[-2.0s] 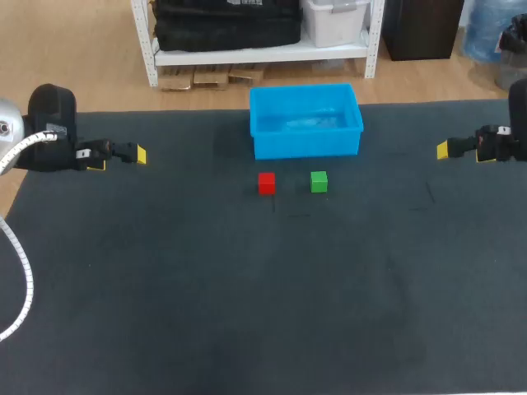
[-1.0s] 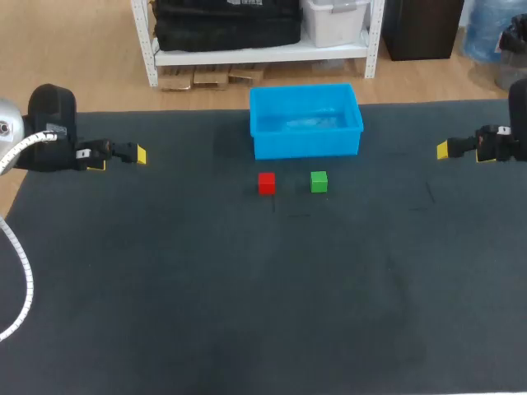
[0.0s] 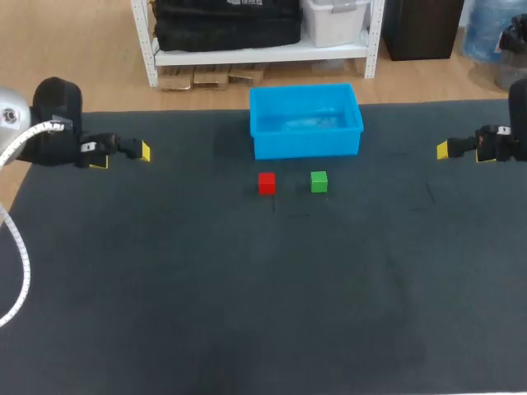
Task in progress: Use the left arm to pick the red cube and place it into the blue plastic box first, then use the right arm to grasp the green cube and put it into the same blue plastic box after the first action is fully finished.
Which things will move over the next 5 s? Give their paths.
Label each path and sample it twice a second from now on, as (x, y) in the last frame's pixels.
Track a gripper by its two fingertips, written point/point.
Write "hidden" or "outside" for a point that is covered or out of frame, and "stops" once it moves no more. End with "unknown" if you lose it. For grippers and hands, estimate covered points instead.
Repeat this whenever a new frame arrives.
robot's left gripper: (106, 164)/(145, 158) (124, 154)/(165, 148) (144, 149)/(189, 143) (163, 146)/(210, 140) (180, 150)/(228, 146) (189, 147)/(238, 144) (194, 144)/(243, 143) (201, 141)/(250, 140) (214, 141)/(262, 141) (225, 144)/(272, 145) (229, 150)/(275, 151)

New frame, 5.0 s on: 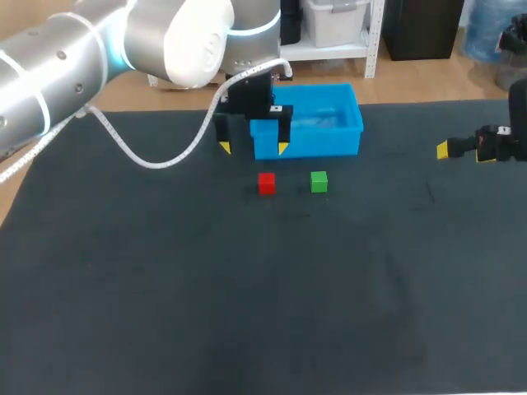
robot's left gripper: (229, 150)/(275, 151) (233, 157)/(279, 158) (235, 161)/(280, 162) (236, 170)/(281, 170) (236, 178)/(281, 178) (235, 181)/(279, 181) (236, 183)/(280, 183) (238, 187)/(281, 188) (239, 189)/(282, 190) (239, 190)/(282, 190) (253, 190)/(269, 190)

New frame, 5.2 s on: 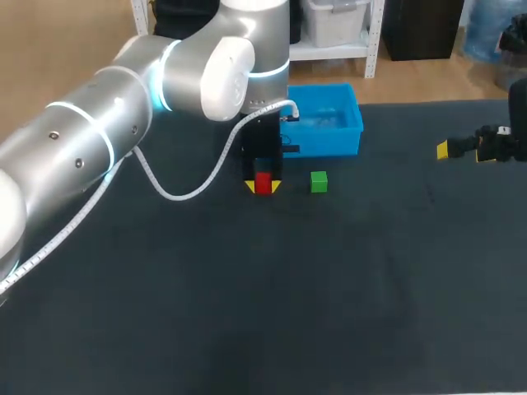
red cube: (263, 184) (261, 174) (257, 160) (254, 145) (254, 126) (258, 108) (261, 90) (267, 76) (273, 67) (277, 64) (278, 69)
robot's left gripper: (254, 190)/(269, 190) (254, 181)/(269, 182) (248, 166)/(263, 167) (245, 152)/(261, 153) (246, 134)/(261, 134) (246, 115)/(262, 116) (252, 98)/(267, 99) (260, 83)/(275, 84) (266, 74)/(281, 75) (269, 71)/(284, 72) (271, 74)/(286, 76)

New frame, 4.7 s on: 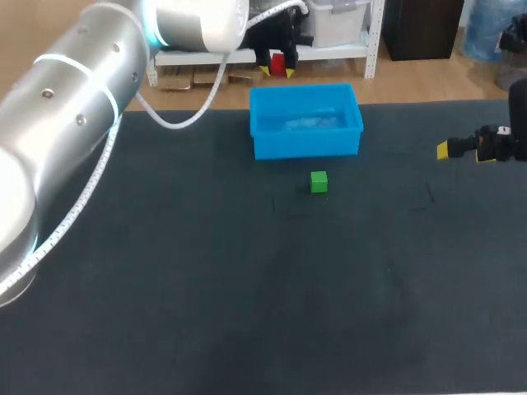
red cube: (278, 65) (279, 72) (279, 79) (279, 90) (277, 119) (277, 130) stops
robot's left gripper: (270, 72)/(285, 74) (271, 76)/(286, 78) (273, 84)/(287, 86) (272, 93)/(286, 94) (271, 100)/(286, 102) (258, 99)/(298, 103) (255, 93)/(296, 98) (250, 84)/(292, 89) (241, 76)/(284, 80) (236, 65)/(280, 68) (225, 66)/(269, 67)

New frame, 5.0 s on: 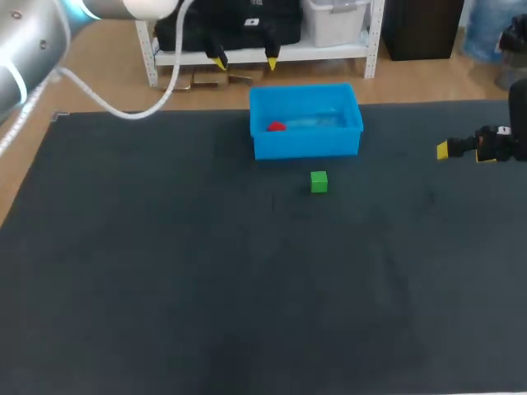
robot's left gripper: (225, 66)/(269, 67) (212, 78)/(257, 77) (201, 92)/(243, 93) (188, 100)/(228, 103) (178, 104)/(214, 110) (170, 113)/(202, 121) (165, 123)/(194, 132) stops
robot's right gripper: (440, 156)/(477, 158) (440, 156)/(477, 158) (440, 156)/(477, 158) (440, 156)/(477, 158) (440, 156)/(477, 158) (440, 156)/(477, 158) (440, 156)/(477, 158) (440, 156)/(477, 158) (440, 156)/(477, 158) (440, 154)/(477, 156) (422, 154)/(460, 156)

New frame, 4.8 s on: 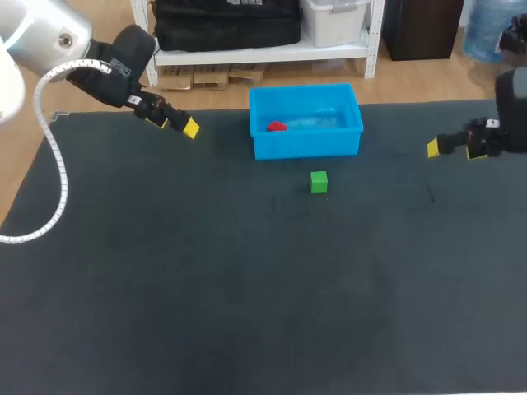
robot's right gripper: (431, 154)/(468, 156) (414, 148)/(455, 148) (403, 146)/(448, 143) (392, 144)/(441, 141) (376, 142)/(426, 138) (357, 144)/(407, 140) (339, 145)/(388, 141) (326, 140)/(376, 138) (317, 139)/(365, 137) (305, 137)/(352, 134) (301, 139)/(347, 136)

